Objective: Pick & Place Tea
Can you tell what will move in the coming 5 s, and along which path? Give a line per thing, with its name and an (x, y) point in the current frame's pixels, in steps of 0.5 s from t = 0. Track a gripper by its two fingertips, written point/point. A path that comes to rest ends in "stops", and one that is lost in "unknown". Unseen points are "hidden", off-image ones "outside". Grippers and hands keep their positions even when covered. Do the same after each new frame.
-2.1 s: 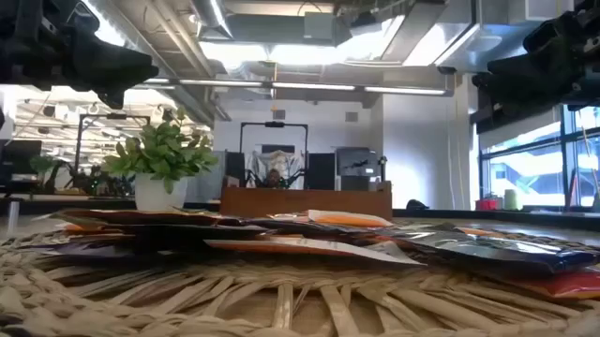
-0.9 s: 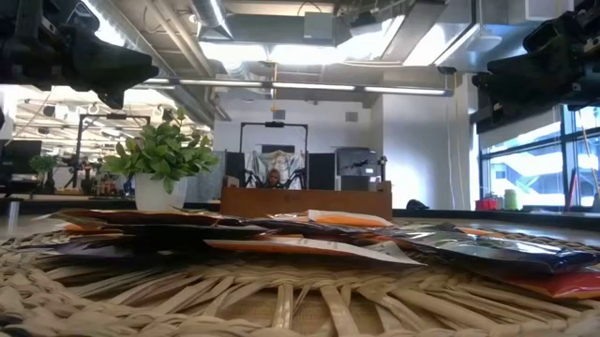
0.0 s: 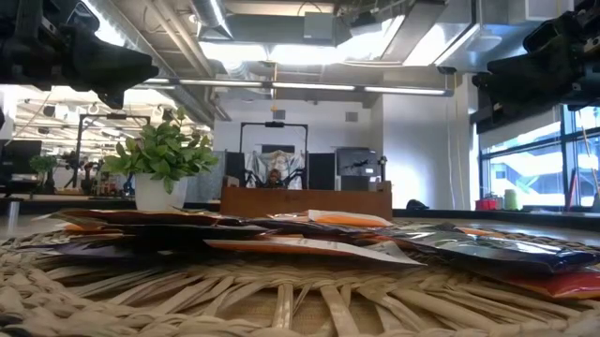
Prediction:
robot's left gripper: (158, 71)/(151, 62) (158, 71)/(151, 62) (158, 71)/(151, 62) (158, 71)/(151, 62) (158, 71)/(151, 62) (158, 71)/(151, 62) (158, 71)/(151, 62) (158, 71)/(151, 62) (158, 71)/(151, 62) (157, 65)/(151, 55) (157, 49)/(150, 36)
robot's right gripper: (487, 69)/(473, 81) (487, 69)/(473, 81) (487, 69)/(473, 81) (487, 69)/(473, 81) (487, 69)/(473, 82) (487, 69)/(473, 81) (487, 69)/(473, 81) (487, 67)/(474, 83) (484, 66)/(471, 81) (483, 69)/(471, 83) (472, 76)/(460, 91)

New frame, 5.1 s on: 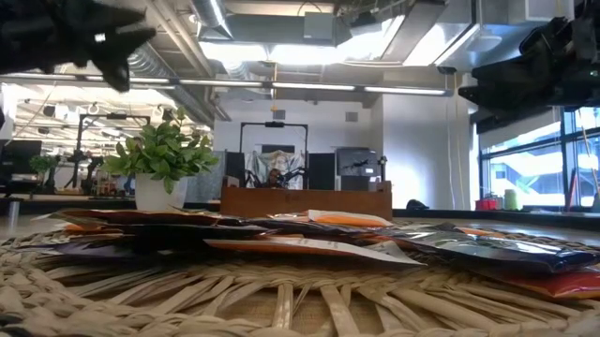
round woven placemat: (300, 276) (300, 276) (300, 276) (300, 276) (300, 276) (300, 276) (300, 276) (300, 276) (304, 276) (309, 276) (313, 276)
pile of assorted tea packets: (314, 241) (314, 241) (314, 241) (314, 241) (314, 241) (314, 241) (314, 241) (314, 241) (321, 241) (329, 241) (337, 241)
robot's left gripper: (155, 28)/(145, 14) outside (350, 67)/(348, 57) (366, 132)/(365, 131) (363, 155)/(363, 155) (383, 128)/(383, 128) (462, 181)/(462, 181) (440, 218)/(440, 218) (427, 234)/(427, 234) (425, 253)/(425, 253) (424, 254)/(424, 254)
robot's right gripper: (471, 75)/(458, 94) (468, 74)/(456, 98) (474, 70)/(458, 95) (474, 70)/(458, 95) (473, 78)/(458, 102) (471, 80)/(458, 104) (469, 85)/(457, 110) (472, 91)/(457, 117) (483, 85)/(463, 118) (488, 140)/(477, 175) (468, 152)/(463, 185)

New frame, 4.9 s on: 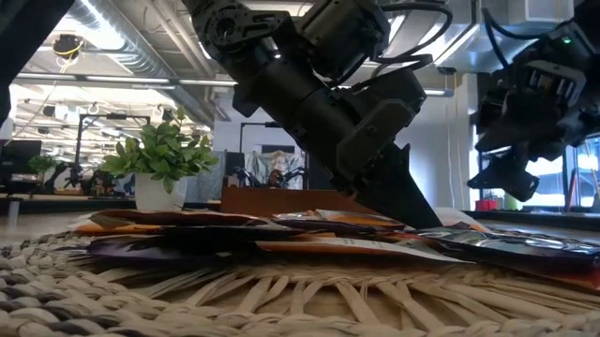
white and orange Tazo tea packet: (451, 221) (451, 221) (451, 221) (453, 220) (454, 219) (454, 219) (432, 182) (380, 123) (353, 141) (352, 168) (353, 177)
white and orange Tazo tea packet: (359, 219) (359, 219) (359, 219) (357, 219) (357, 219) (357, 219) (350, 218) stops
robot's left gripper: (424, 254)/(424, 254) (424, 254)/(424, 254) (424, 254)/(424, 254) (424, 254)/(424, 254) (424, 254)/(424, 254) (424, 254)/(424, 254) (409, 196)/(409, 195) (358, 74)/(358, 73) (343, 76)/(343, 75) (340, 82)/(340, 81) (340, 82)/(340, 81)
robot's right gripper: (474, 151)/(468, 186) (448, 183)/(450, 212) (431, 202)/(431, 230) (445, 200)/(443, 219) (444, 205)/(442, 214) (442, 209)/(442, 210) (433, 179)/(433, 179) (388, 91)/(388, 91) (362, 140)/(362, 140) (360, 156)/(360, 156) (358, 159)/(358, 159)

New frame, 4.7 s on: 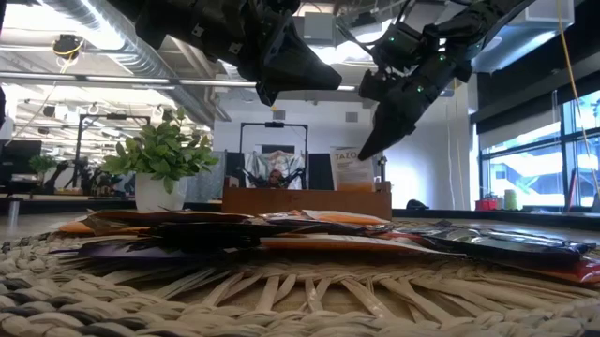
white and orange Tazo tea packet: (353, 172) (353, 179) (352, 182) (355, 193) (355, 199) (355, 200) (355, 200) (355, 200) (355, 200) (355, 200) hidden
white and orange Tazo tea packet: (346, 218) (346, 218) (346, 218) (346, 218) (346, 218) (346, 218) (346, 218) (347, 218) (356, 213) (358, 212) (356, 189)
pile of assorted tea packets: (328, 239) (328, 239) (328, 239) (328, 239) (328, 239) (328, 239) (328, 239) (328, 239) (339, 238) (342, 238) (338, 236)
robot's left gripper: (340, 83)/(340, 82) (340, 82)/(340, 82) (340, 82)/(340, 81) (340, 82)/(340, 81) (340, 81)/(340, 81) (330, 136)/(330, 136) (333, 196)/(333, 196) (317, 217)/(317, 217) (321, 237)/(321, 237) (320, 240)/(320, 240) (319, 233)/(319, 233)
robot's right gripper: (359, 159)/(359, 159) (361, 166)/(361, 166) (360, 167)/(360, 167) (361, 169)/(362, 169) (355, 133)/(357, 133) (364, 134)/(361, 139) (359, 196)/(357, 205) (350, 210)/(349, 218) (355, 204)/(355, 217) (356, 205)/(355, 211) (358, 172)/(358, 172)

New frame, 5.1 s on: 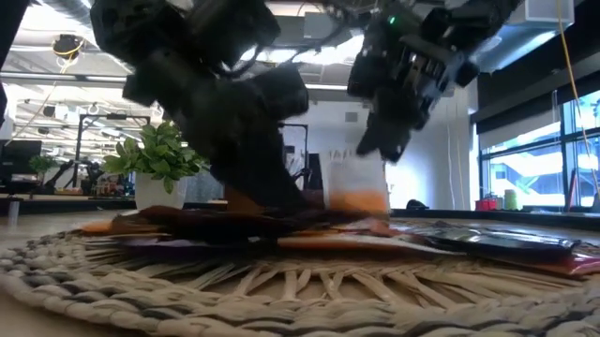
white and orange Tazo tea packet: (355, 183) (357, 121) (353, 171) (349, 187) (352, 192) stops
robot's left gripper: (317, 218)/(317, 218) (340, 85)/(340, 85) (339, 92)/(339, 92) (335, 99)/(335, 98) (334, 100)/(334, 100) (334, 100)/(334, 100) (335, 102)/(335, 102) (327, 181)/(327, 181) (318, 221)/(318, 221) (318, 230)/(318, 230) (318, 231)/(318, 231)
robot's right gripper: (359, 150)/(359, 150) (364, 105)/(364, 105) (357, 158)/(357, 158) (353, 170)/(353, 170) (358, 177)/(358, 177) (358, 180)/(358, 178) (362, 161)/(364, 155) (367, 109)/(360, 122) (366, 177)/(362, 187) (363, 216)/(363, 227) (368, 205)/(368, 221)

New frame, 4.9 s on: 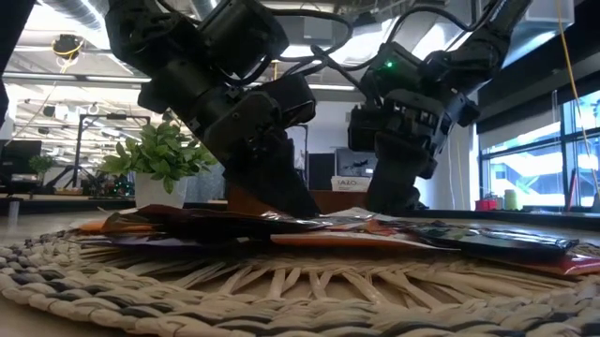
white and orange Tazo tea packet: (349, 217) (352, 216) (354, 215) (355, 213) (354, 191) (354, 154) (351, 123) (355, 156) (356, 180) (352, 190) (349, 200)
round woven placemat: (317, 273) (318, 273) (320, 273) (321, 272) (327, 272) (335, 271) stops
pile of assorted tea packets: (336, 235) (336, 235) (336, 234) (336, 234) (341, 234) (349, 234) stops
robot's left gripper: (318, 231)/(318, 231) (318, 231)/(318, 231) (318, 231)/(318, 231) (318, 231)/(318, 231) (325, 225)/(325, 225) (338, 156)/(338, 156) (338, 155)/(338, 155) (337, 156)/(337, 156) (333, 162)/(333, 161) stops
robot's right gripper: (367, 207)/(367, 222) (375, 199)/(374, 218) (381, 205)/(381, 223) (382, 211)/(381, 218) (377, 205)/(377, 205) (378, 138)/(378, 139) (374, 98)/(374, 98) (376, 151)/(376, 151) (374, 168)/(374, 168) (373, 166)/(373, 165) (359, 163)/(357, 161)

